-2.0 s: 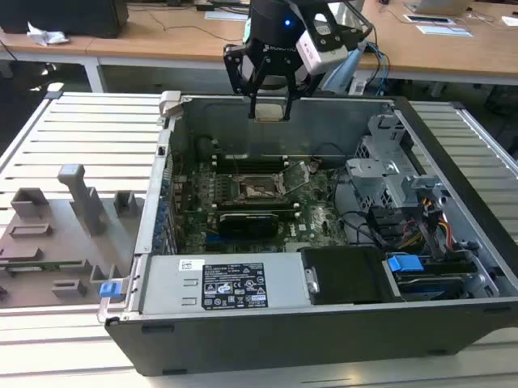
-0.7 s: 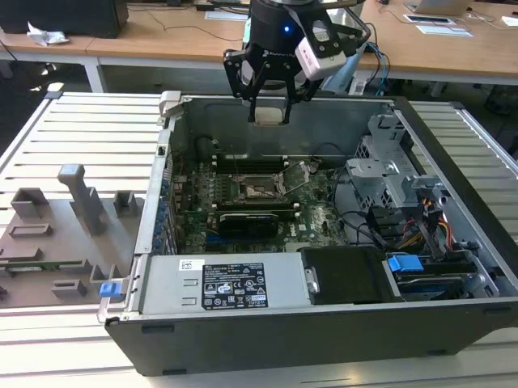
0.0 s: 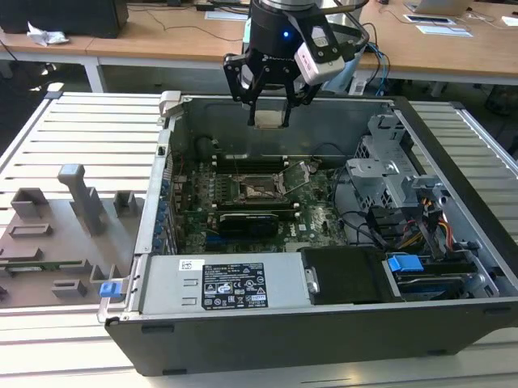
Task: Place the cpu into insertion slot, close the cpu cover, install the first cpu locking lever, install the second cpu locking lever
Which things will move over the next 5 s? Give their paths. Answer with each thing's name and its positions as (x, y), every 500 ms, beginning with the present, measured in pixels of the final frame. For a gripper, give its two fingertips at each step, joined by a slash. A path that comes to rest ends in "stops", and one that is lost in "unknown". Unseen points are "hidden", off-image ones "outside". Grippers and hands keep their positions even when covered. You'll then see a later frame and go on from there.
silver square CPU: (268, 120) (268, 122) (268, 124) (267, 126) (267, 129) (267, 131) (267, 133) (266, 135) (266, 137) stops
gripper: (282, 125)/(253, 124) (281, 128)/(253, 127) (281, 130)/(253, 129) (281, 132)/(253, 131) (281, 134)/(253, 133) (280, 136)/(252, 135) (280, 138)/(252, 137) (280, 140)/(252, 139) (279, 142)/(252, 141) (279, 144)/(252, 143) (279, 146)/(252, 145)

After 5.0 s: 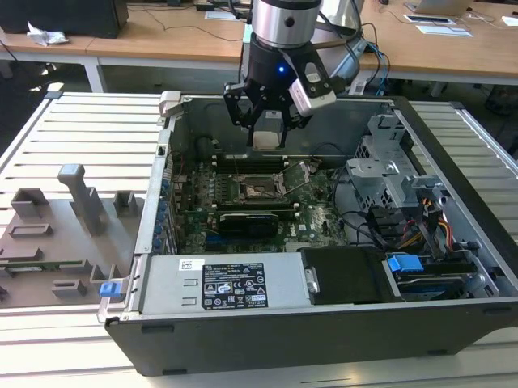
silver square CPU: (265, 141) (265, 144) (265, 146) (265, 148) (265, 149) (264, 151) (264, 153) (264, 155) stops
gripper: (279, 146)/(252, 145) (279, 149)/(252, 148) (278, 151)/(251, 151) (278, 153)/(251, 152) (278, 155)/(251, 154) (278, 157)/(251, 156) (277, 158)/(251, 157) (277, 160)/(251, 159) stops

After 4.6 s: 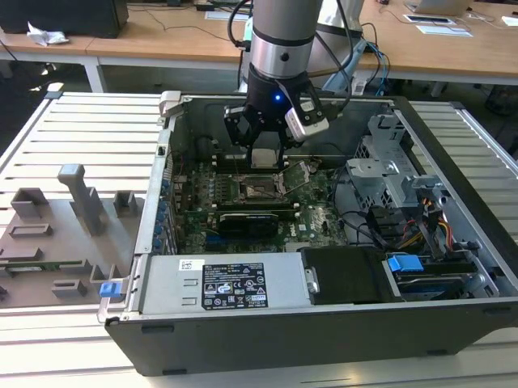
silver square CPU: (264, 158) (264, 159) (264, 159) (263, 160) (263, 161) (263, 162) (263, 163) (263, 164) (263, 165) stops
gripper: (277, 163)/(251, 163) (276, 164)/(251, 163) (276, 165)/(251, 164) (276, 165)/(251, 165) (276, 166)/(250, 165) (276, 167)/(250, 166) (276, 168)/(250, 167) (276, 169)/(250, 169) (275, 171)/(250, 170) stops

